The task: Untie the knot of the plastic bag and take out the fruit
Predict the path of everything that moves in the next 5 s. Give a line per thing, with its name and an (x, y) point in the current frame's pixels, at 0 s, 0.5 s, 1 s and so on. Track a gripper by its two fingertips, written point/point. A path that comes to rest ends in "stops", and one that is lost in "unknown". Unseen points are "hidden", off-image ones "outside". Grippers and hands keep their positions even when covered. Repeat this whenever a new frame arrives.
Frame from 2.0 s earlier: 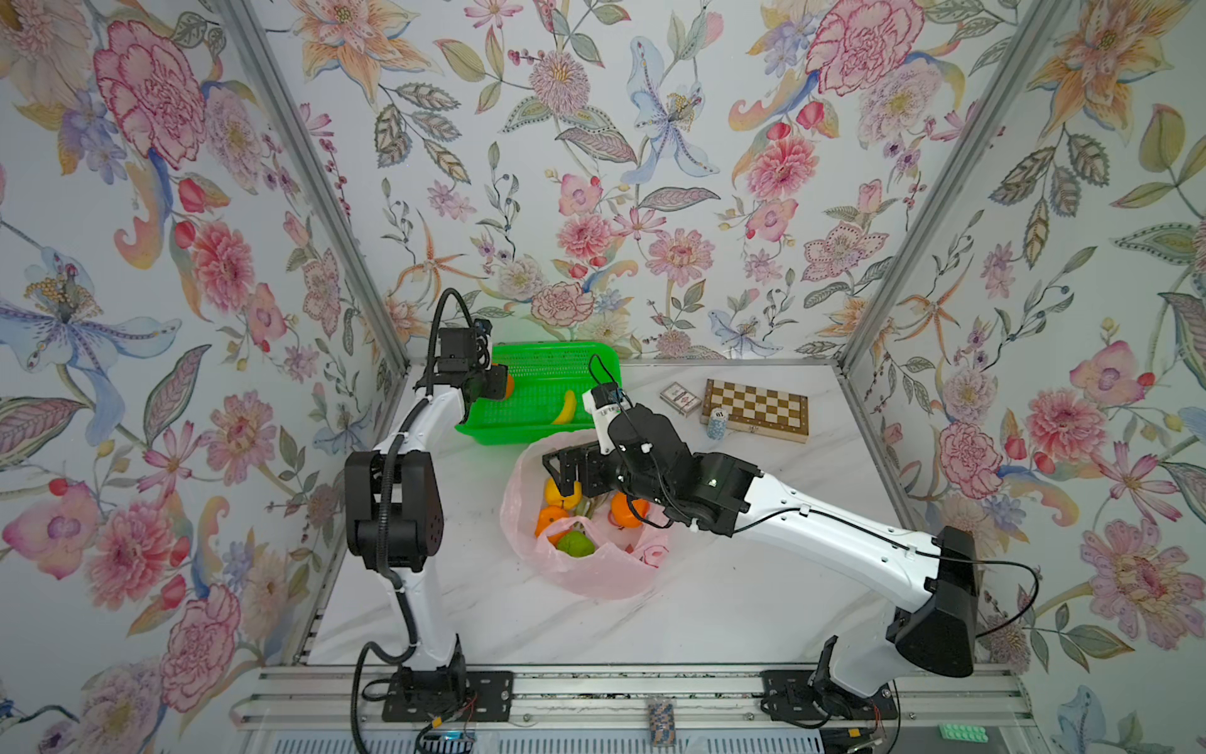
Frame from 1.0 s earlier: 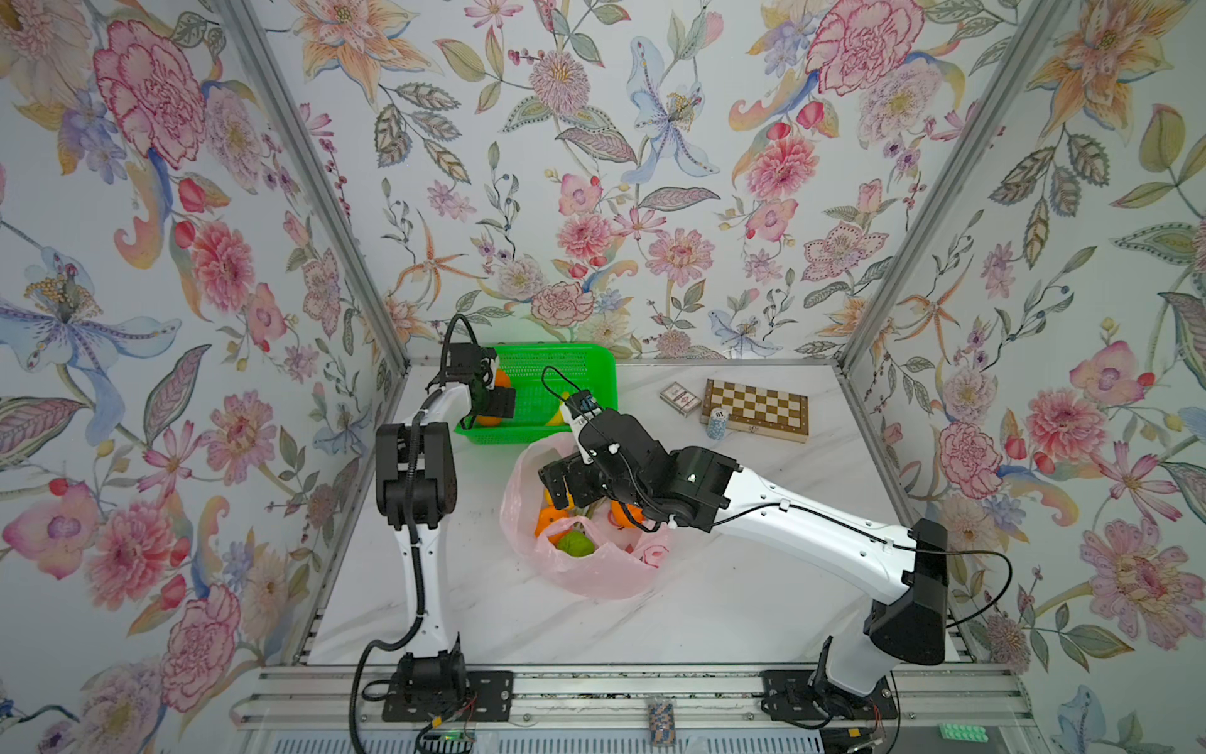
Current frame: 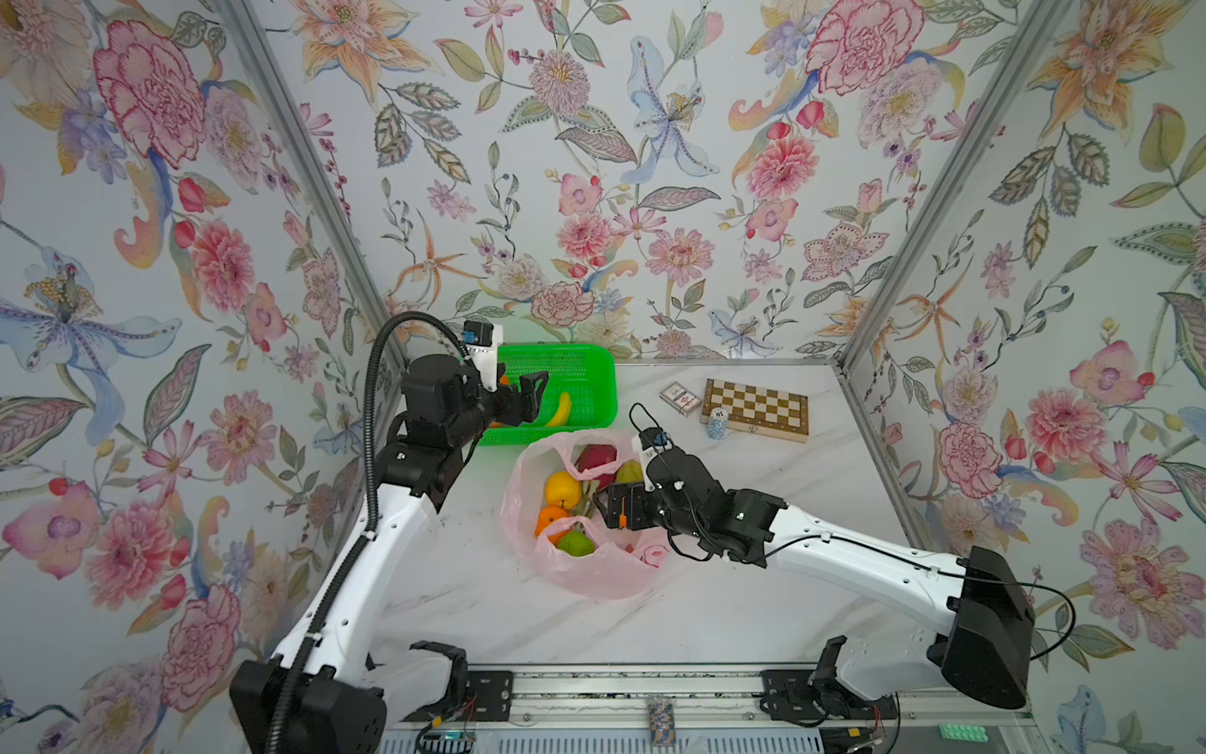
orange: (627, 511) (627, 511) (629, 513) (627, 515) (625, 512) (623, 510) (620, 507) (618, 507) (623, 492) (634, 477) (635, 477)
dark red fruit: (596, 458) (601, 471) (606, 486) (614, 481) (612, 483) (609, 484) (607, 486) (605, 484) hidden (598, 477) (601, 481)
robot's left gripper: (504, 367)/(544, 375) (555, 470)/(588, 484) (570, 552)/(603, 565) (574, 578)/(603, 591) (577, 574)/(605, 587) (570, 563)/(608, 580) (579, 506)/(616, 526) (570, 473)/(600, 482) (571, 457)/(600, 465) (563, 454)/(595, 476) (592, 455)/(611, 500)
robot's right gripper: (594, 497)/(638, 491) (609, 512)/(649, 514) (616, 525)/(655, 529) (604, 502)/(642, 504) (608, 509)/(647, 494) (613, 511)/(637, 500) (613, 513)/(637, 508) (611, 514)/(633, 512) (616, 492)/(631, 495) (628, 474)/(640, 483) (628, 475)/(639, 484)

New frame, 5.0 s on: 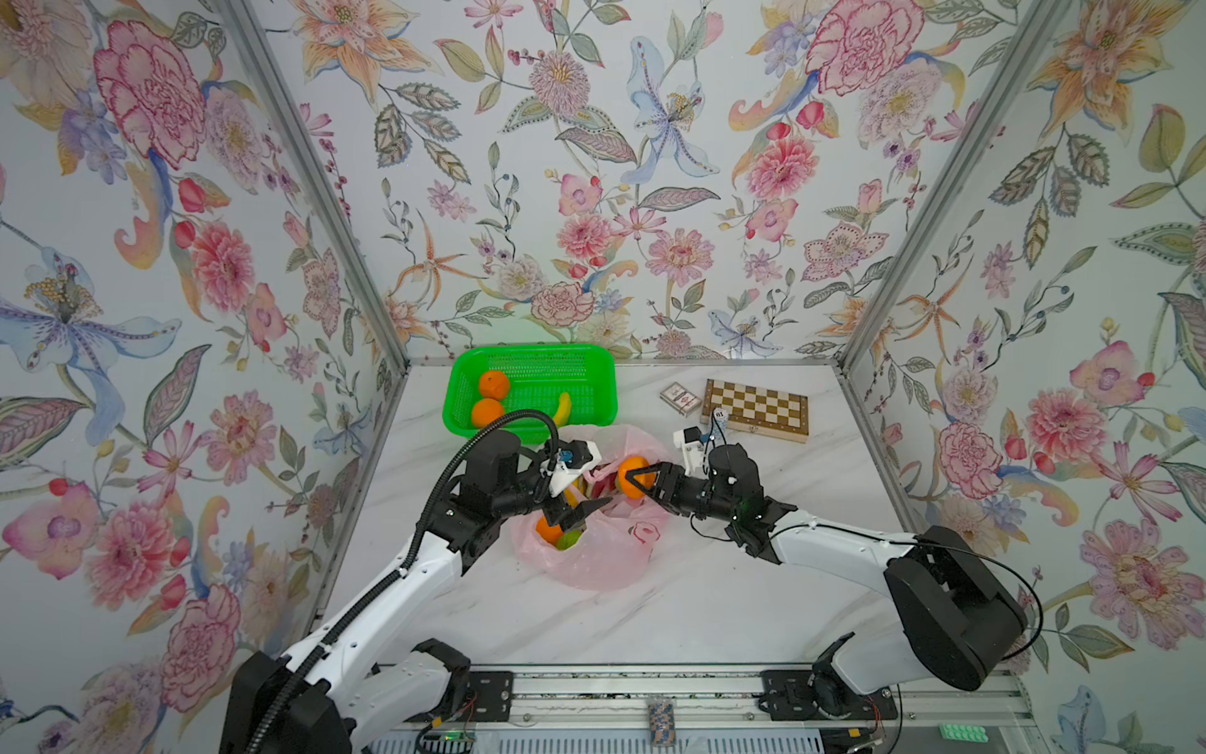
pink plastic bag: (592, 509) (592, 509) (596, 509) (601, 513) (608, 525) stops
orange: (635, 477) (639, 481) (641, 481) (648, 466) (642, 430) (592, 356) (554, 352) hidden hidden (535, 375) (535, 375)
dark red fruit: (601, 481) hidden hidden hidden (624, 492) stops
robot's left gripper: (590, 454)/(610, 498) (630, 454)/(638, 501) (642, 459)/(648, 497) (642, 449)/(650, 479) (638, 420)/(655, 448) (573, 345)/(602, 356) (518, 354)/(545, 355) (508, 366)/(531, 362) (512, 375)/(537, 369) (504, 367)/(537, 357) (494, 334)/(525, 318)
robot's right gripper: (628, 475)/(639, 484) (630, 476)/(642, 486) (633, 477)/(645, 487) (638, 468)/(657, 483) (659, 456)/(680, 470) (657, 441)/(680, 453) (611, 459)/(646, 463) (606, 466)/(642, 470) (603, 466)/(639, 470) (605, 464)/(641, 469) (612, 473)/(645, 477)

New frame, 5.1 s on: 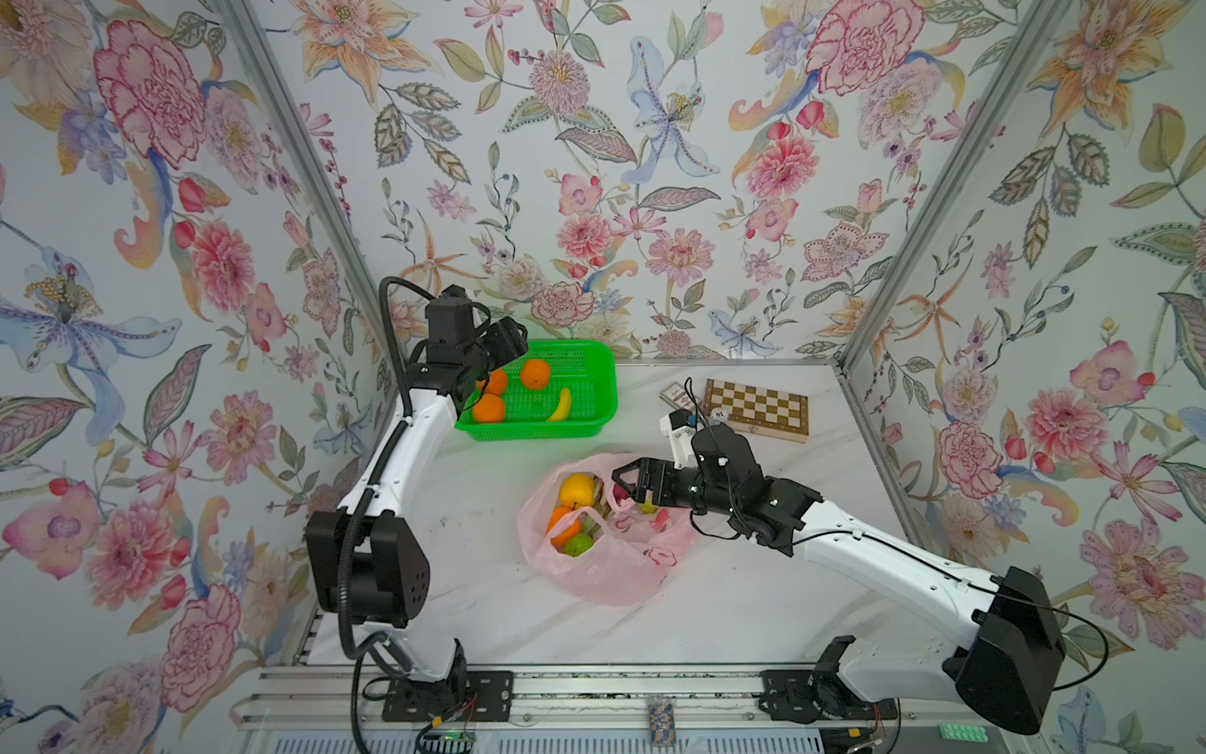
pink plastic bag: (607, 528) (607, 528) (611, 526) (623, 521) (627, 518) (627, 518) (627, 515) (627, 511) (627, 506) stops
green fruit: (579, 541) (579, 541) (583, 540) (594, 538) (599, 539) (599, 539) (602, 538) stops
dark red fruit: (626, 492) (626, 492) (621, 488) (609, 478) (606, 475) (609, 476) (613, 480) (614, 481) (614, 479) hidden hidden
robot's left gripper: (496, 345)/(526, 329) (545, 405)/(577, 400) (575, 506)/(597, 506) (599, 555)/(620, 560) (601, 557)/(623, 564) (600, 555)/(622, 563) (600, 555)/(622, 563) (600, 554)/(622, 562) (599, 552)/(621, 560) (598, 553)/(621, 561) (588, 530)/(622, 545)
robot's right gripper: (614, 474)/(645, 478) (620, 494)/(652, 495) (614, 516)/(642, 514) (615, 456)/(642, 462) (614, 491)/(646, 487) (623, 499)/(655, 484) (627, 483)/(663, 472) (626, 491)/(660, 482) (625, 468)/(654, 461) stops

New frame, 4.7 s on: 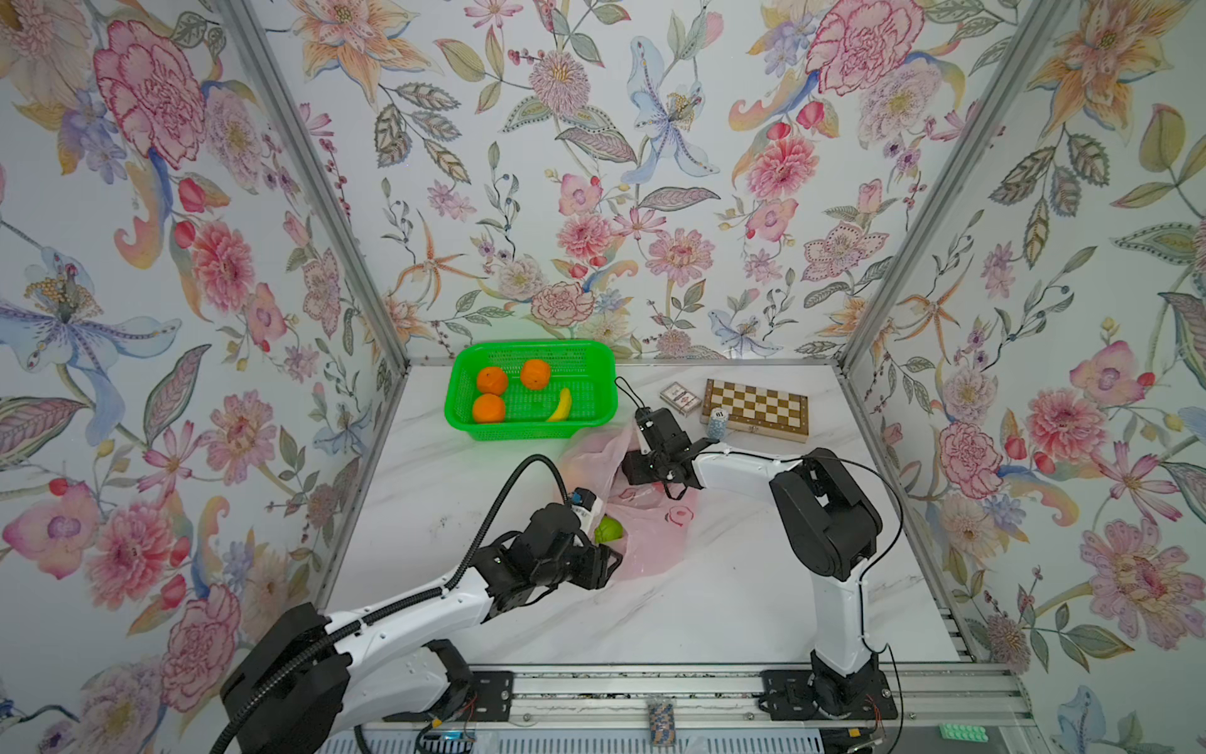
yellow-green pear: hidden (639, 466) (643, 475) (649, 480) (658, 476) (657, 455) (647, 445) (632, 444) (620, 431) (588, 396) (565, 371)
robot's left gripper: (596, 552)/(621, 560) (575, 507)/(612, 526) (577, 440)/(620, 456) (583, 415)/(620, 425) (590, 422)/(625, 431) (588, 411)/(624, 432) (612, 425)/(641, 476) (623, 419)/(649, 466) (616, 410)/(641, 446) (578, 383)/(610, 410) (534, 341)/(566, 357)
robot's right gripper: (624, 468)/(646, 464) (630, 473)/(652, 469) (630, 486)/(652, 481) (635, 503)/(656, 496) (641, 490)/(661, 483) (658, 455)/(672, 459) (635, 453)/(642, 463) (612, 456)/(616, 468) (605, 442)/(608, 462) (650, 418)/(655, 440) (649, 432)/(665, 452)

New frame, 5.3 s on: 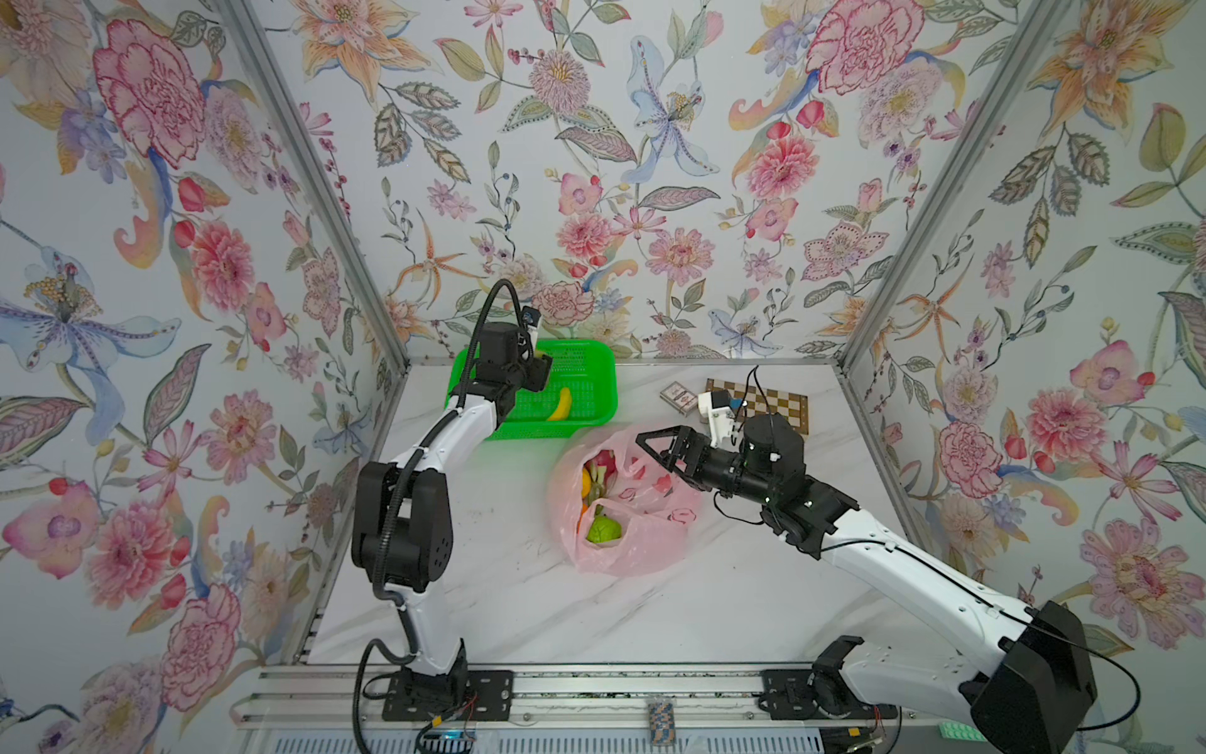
robot's left gripper: (515, 348)/(545, 359) (506, 366)/(533, 370) (511, 391)/(537, 394) (504, 395)/(541, 399) (495, 354)/(538, 357) (561, 377)/(605, 392) (576, 454)/(612, 471) (572, 458)/(606, 473) (550, 458)/(590, 469) (540, 485)/(574, 492) (547, 484)/(579, 489)
robot's right gripper: (638, 439)/(659, 455) (607, 444)/(647, 440) (599, 457)/(644, 444) (607, 458)/(652, 444) (619, 455)/(664, 445) (642, 471)/(681, 471) (631, 512)/(653, 511) (619, 570)/(639, 565) (621, 510)/(639, 508) (615, 525)/(631, 521) (589, 537)/(614, 525)

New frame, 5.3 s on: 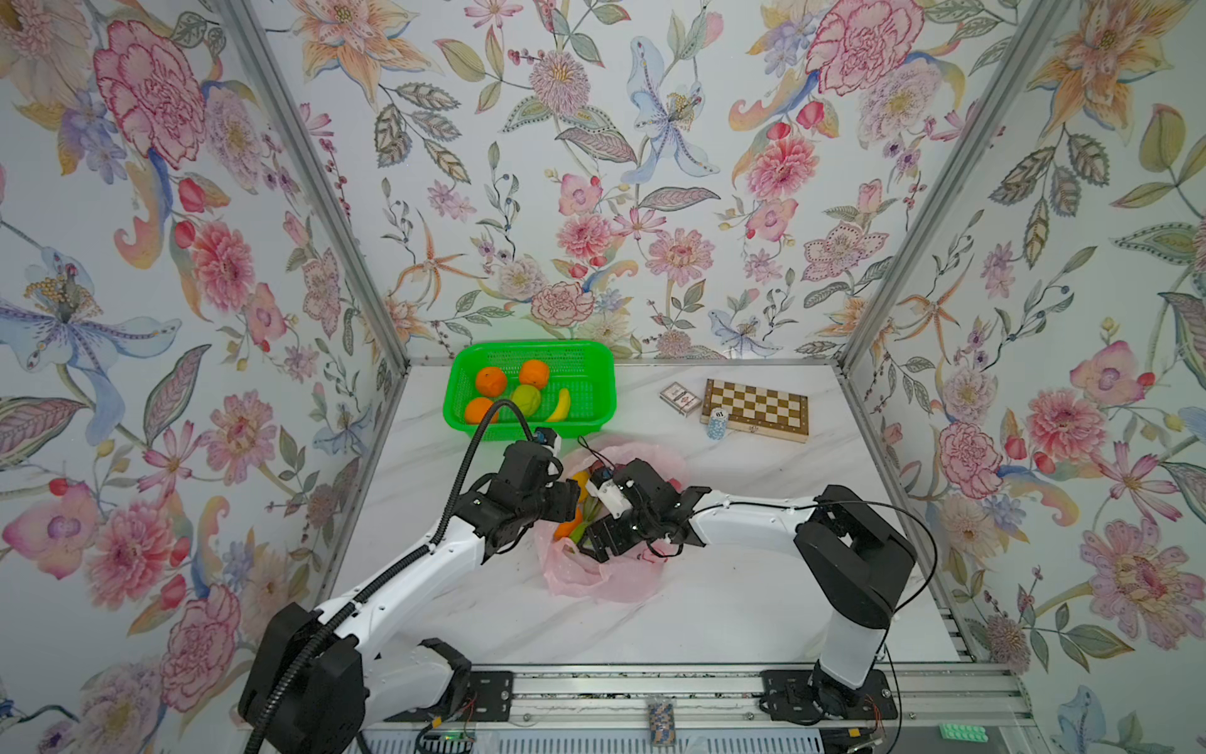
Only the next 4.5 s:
green fruit: (592, 537) (592, 537) (597, 518) (599, 518) (617, 490) (633, 476) (646, 469) (639, 467) stops
robot's left gripper: (546, 486)/(579, 491) (544, 490)/(576, 495) (543, 491)/(576, 496) (541, 493)/(574, 498) (541, 492)/(572, 496) (543, 462)/(576, 473) (574, 445)/(606, 452) (604, 444)/(633, 442) (626, 458)/(649, 456) (634, 458)/(649, 456)
robot's right gripper: (578, 548)/(609, 530) (579, 547)/(608, 530) (581, 523)/(607, 514) (585, 522)/(607, 515) (601, 494)/(622, 490) (618, 475)/(634, 474) (633, 473)/(653, 456) (625, 476)/(643, 449) (624, 474)/(642, 447) (615, 491)/(645, 444)

